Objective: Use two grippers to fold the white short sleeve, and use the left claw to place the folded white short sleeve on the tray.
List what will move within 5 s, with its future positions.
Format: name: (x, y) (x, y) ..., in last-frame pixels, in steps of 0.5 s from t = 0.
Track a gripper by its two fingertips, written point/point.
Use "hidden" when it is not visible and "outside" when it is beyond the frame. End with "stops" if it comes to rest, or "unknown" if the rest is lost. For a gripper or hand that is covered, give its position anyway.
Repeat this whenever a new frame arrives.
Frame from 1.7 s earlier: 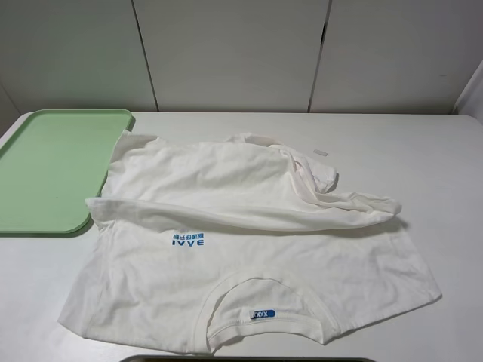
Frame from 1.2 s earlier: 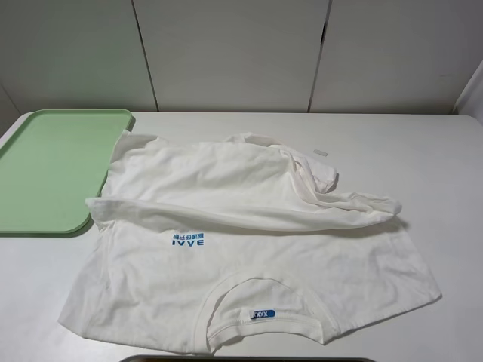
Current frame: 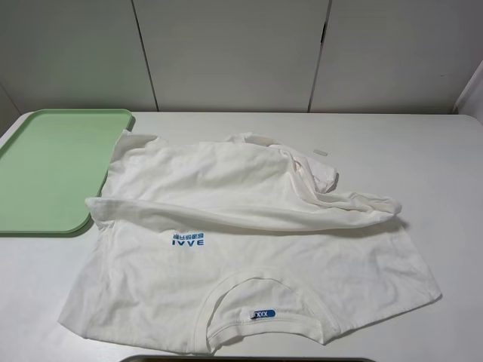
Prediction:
left gripper: outside outside outside (30, 247)/(79, 244) (51, 233)/(91, 233) (70, 230)/(105, 231) (88, 231)/(118, 232) (98, 229)/(125, 230) (99, 222)/(124, 223) (105, 230)/(129, 231) (104, 240)/(127, 240)
right gripper: outside outside outside (362, 228)/(331, 220) (371, 244)/(339, 232) (372, 249)/(342, 236) (362, 254)/(336, 243) (346, 265)/(326, 257) (350, 260)/(334, 256) (352, 263)/(335, 260) (347, 260)/(331, 255)

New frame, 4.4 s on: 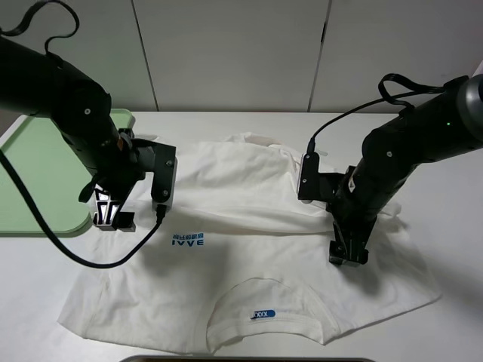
white short-sleeve shirt: (239, 243) (239, 243) (239, 243) (239, 243) (239, 243) (239, 240) (244, 212) (251, 171) (247, 114) (254, 90) (253, 96)
left gripper: (105, 228)/(129, 229) (105, 240)/(128, 240) (100, 243)/(121, 237) (97, 244)/(119, 231) (97, 244)/(121, 225) (96, 233)/(123, 211) (72, 199)/(107, 167) (35, 155)/(82, 112) outside outside outside
right gripper: (352, 263)/(335, 261) (347, 260)/(332, 255) (346, 259)/(330, 249) (342, 257)/(327, 240) (339, 257)/(324, 231) (340, 246)/(324, 214) (363, 218)/(339, 176) (398, 184)/(362, 130) (451, 128)/(408, 64) outside outside

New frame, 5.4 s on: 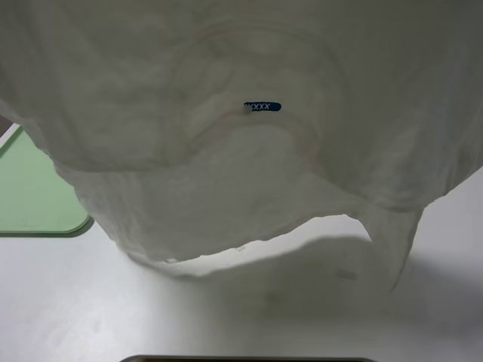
white short-sleeve shirt: (251, 103) (247, 114) (242, 126) (246, 156) (257, 134) (273, 115) (282, 126) (286, 145) (285, 167) (284, 171) (280, 176)
left gripper: outside outside outside outside (52, 81)/(75, 38) (102, 99)/(118, 60) (121, 127)/(136, 90) (130, 164)/(144, 129) (124, 208)/(140, 178) (118, 214)/(136, 199) (98, 199)/(119, 187)
right gripper: outside outside outside outside (422, 54)/(416, 5) (400, 68)/(398, 20) (397, 85)/(395, 42) (399, 122)/(393, 82) (403, 182)/(391, 150) (411, 184)/(395, 169) (419, 165)/(399, 150)

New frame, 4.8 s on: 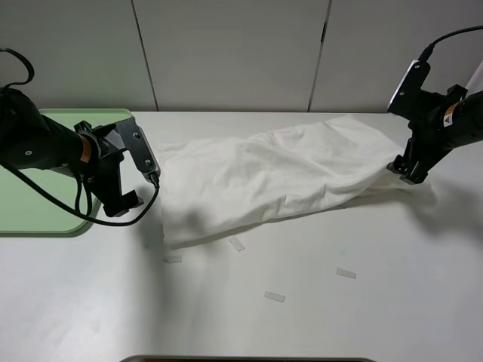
left gripper: (121, 213)/(140, 203) (73, 185)/(95, 169) (1, 182)/(17, 173) outside outside outside outside outside outside outside outside
right gripper: (408, 180)/(390, 167) (431, 148)/(408, 131) (449, 152)/(416, 137) (449, 154)/(416, 144) (449, 173)/(418, 165) (449, 171)/(418, 164) (448, 170)/(418, 162) (447, 166)/(417, 158) (445, 153)/(413, 145) (443, 141)/(407, 136) (442, 138)/(402, 141)

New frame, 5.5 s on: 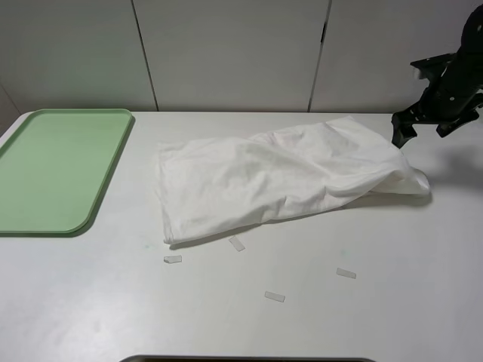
white short-sleeve shirt: (280, 176) (280, 176) (280, 176) (288, 174) (302, 170) (328, 161) (355, 151) (345, 161) (326, 167) (321, 170) (316, 172)
right gripper: (442, 134)/(398, 145) (426, 146)/(393, 151) (411, 157)/(388, 156) (410, 150)/(394, 146) (419, 132)/(406, 127) (443, 111)/(427, 104) (466, 90)/(448, 81) (429, 110)/(405, 106) (390, 124)/(365, 124) (390, 120)/(355, 129) (390, 116)/(346, 133)

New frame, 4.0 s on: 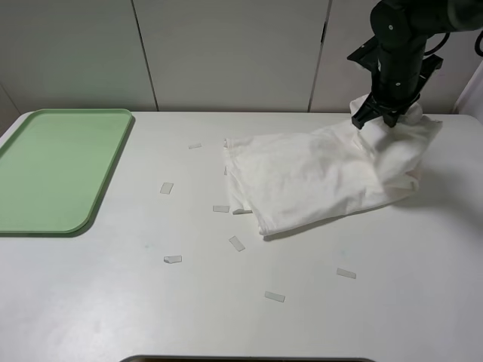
white short-sleeve shirt: (326, 167) (321, 170) (316, 172) stops
right gripper: (390, 124)/(365, 124) (390, 120)/(355, 129) (390, 116)/(346, 133) (400, 117)/(352, 136) (417, 123)/(370, 139) (405, 129)/(364, 140) (371, 150)/(333, 162) (365, 153)/(325, 169) (396, 169)/(360, 179) (434, 191)/(404, 193) (472, 212)/(448, 206)

